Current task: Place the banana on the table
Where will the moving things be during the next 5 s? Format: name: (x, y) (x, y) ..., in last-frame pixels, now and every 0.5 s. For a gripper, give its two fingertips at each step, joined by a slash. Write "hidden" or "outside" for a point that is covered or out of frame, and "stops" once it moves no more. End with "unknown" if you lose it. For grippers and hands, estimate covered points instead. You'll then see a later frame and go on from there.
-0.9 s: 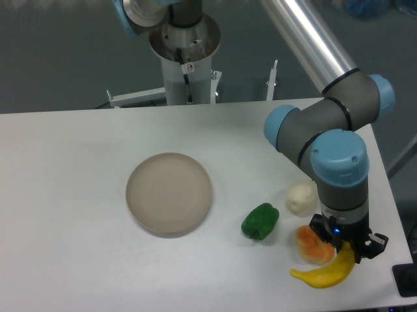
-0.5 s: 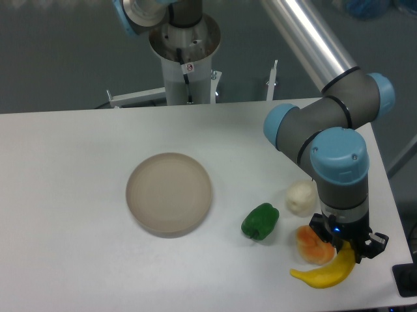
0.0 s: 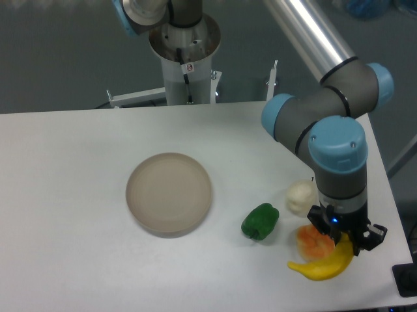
yellow banana: (330, 262) (322, 219) (299, 179) (273, 157) (263, 156) (257, 161) (257, 166) (261, 171) (263, 174) stops
gripper: (357, 252)/(342, 246) (348, 215)/(334, 209) (326, 171)/(314, 165) (292, 150)/(282, 144) (271, 148)/(262, 142) (271, 155)/(262, 149) (274, 163)/(265, 157) (278, 167)/(269, 161) (281, 169)/(272, 163) stops

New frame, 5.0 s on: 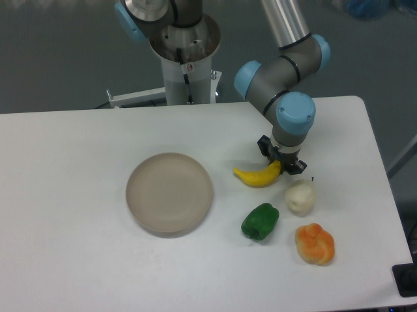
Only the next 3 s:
gripper: (282, 170)/(273, 164) (285, 171)/(271, 161) (308, 172)/(279, 154) (335, 181)/(300, 165) (345, 208)/(307, 192) (345, 224)/(306, 207) (347, 238)/(306, 220)

